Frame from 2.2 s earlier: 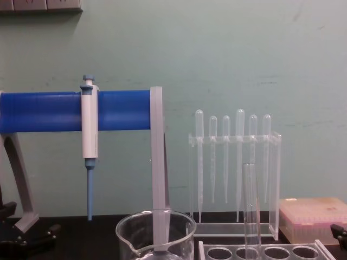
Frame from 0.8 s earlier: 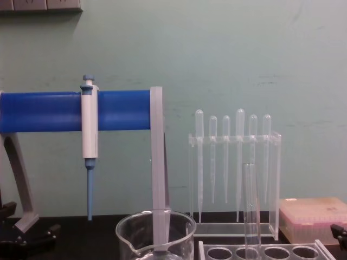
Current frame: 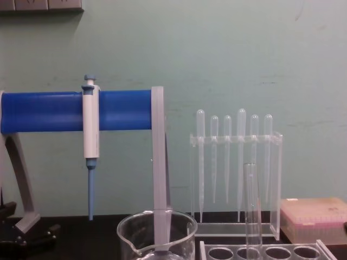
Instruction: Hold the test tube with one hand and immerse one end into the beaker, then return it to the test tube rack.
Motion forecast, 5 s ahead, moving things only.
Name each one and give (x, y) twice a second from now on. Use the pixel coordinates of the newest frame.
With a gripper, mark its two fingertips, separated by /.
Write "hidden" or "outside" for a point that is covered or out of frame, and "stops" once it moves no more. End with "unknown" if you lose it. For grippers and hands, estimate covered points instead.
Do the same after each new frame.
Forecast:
glass test tube: (254, 239) (253, 240) (253, 239) (253, 239) (253, 239) (256, 228) (257, 213) (257, 192) (256, 175) stops
robot's right gripper: outside (345, 228)/outside (247, 205)/(284, 184) (224, 199)/(255, 191) (225, 202)/(247, 197) (233, 197)/(242, 195) (234, 158)/(242, 156) (231, 133)/(239, 130) stops

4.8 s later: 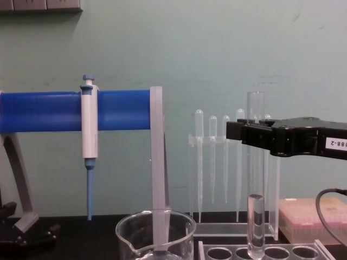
glass test tube: (256, 175) (256, 175) (256, 175) (256, 175) (234, 169) (196, 157) (165, 159) (159, 207) (160, 220) stops
robot's right gripper: (232, 132)/(240, 129) (232, 132)/(240, 129) (232, 132)/(240, 129) (232, 132)/(240, 129) (230, 130)/(238, 127) (176, 90)/(184, 88) (140, 118)/(149, 115) (135, 170)/(143, 165) (137, 184)/(146, 179) stops

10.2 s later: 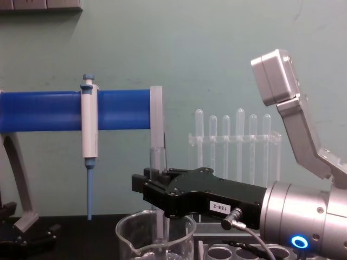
glass test tube: (159, 220) (159, 220) (159, 220) (159, 220) (159, 219) (167, 207) (209, 161) (250, 115) (262, 174) (254, 199) (251, 224)
robot's right gripper: (137, 182)/(146, 177) (137, 183)/(146, 177) (137, 182)/(146, 177) (137, 182)/(146, 177) (137, 182)/(146, 177) (136, 164)/(145, 159) (142, 51)/(152, 48) (228, 75)/(237, 72) (239, 137)/(247, 132) (231, 158)/(239, 153) (226, 186)/(234, 180)

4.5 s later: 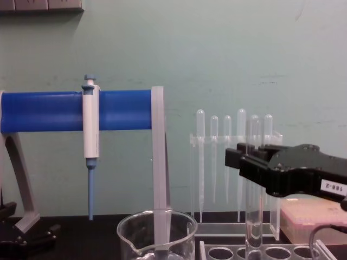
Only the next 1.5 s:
glass test tube: (254, 199) (251, 224) (246, 236) (242, 239)
robot's right gripper: (231, 158)/(239, 153) (226, 186)/(234, 180) (218, 207)/(231, 196) (246, 220)/(275, 195)

